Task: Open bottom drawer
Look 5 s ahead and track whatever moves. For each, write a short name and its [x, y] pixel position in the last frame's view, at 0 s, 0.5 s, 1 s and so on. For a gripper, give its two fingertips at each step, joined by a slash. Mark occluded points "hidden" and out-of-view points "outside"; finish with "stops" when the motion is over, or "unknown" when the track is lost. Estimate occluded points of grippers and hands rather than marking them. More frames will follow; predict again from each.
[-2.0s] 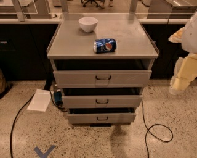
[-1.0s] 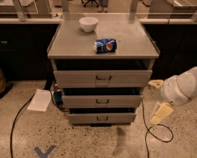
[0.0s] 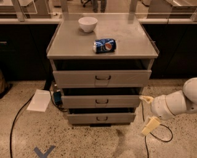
robot gripper with yellow fingers: [140, 97]/[142, 135] [129, 105]/[129, 139] [120, 113]/[117, 144] [118, 115]/[114, 144] [117, 116]/[113, 144] [116, 115]/[112, 140] [115, 112]/[111, 134] [115, 109]/[110, 130] [115, 108]/[110, 129] [115, 110]/[110, 131] [114, 112]/[110, 132]

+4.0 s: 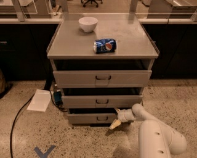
gray drawer with black handle: [102, 116] [102, 117] [102, 118] [102, 119] [102, 121] [102, 122] [102, 122] [102, 125] [102, 126] [103, 126] [103, 128]
robot gripper with yellow fingers: [115, 108]/[110, 129] [115, 110]/[110, 131] [114, 112]/[110, 132] [114, 114]/[111, 135] [115, 117]/[112, 137] [115, 118]/[112, 138] [115, 119]/[111, 139] [115, 123]/[112, 144] [116, 124]/[112, 145] [116, 126]/[113, 147] [116, 129]/[114, 151]

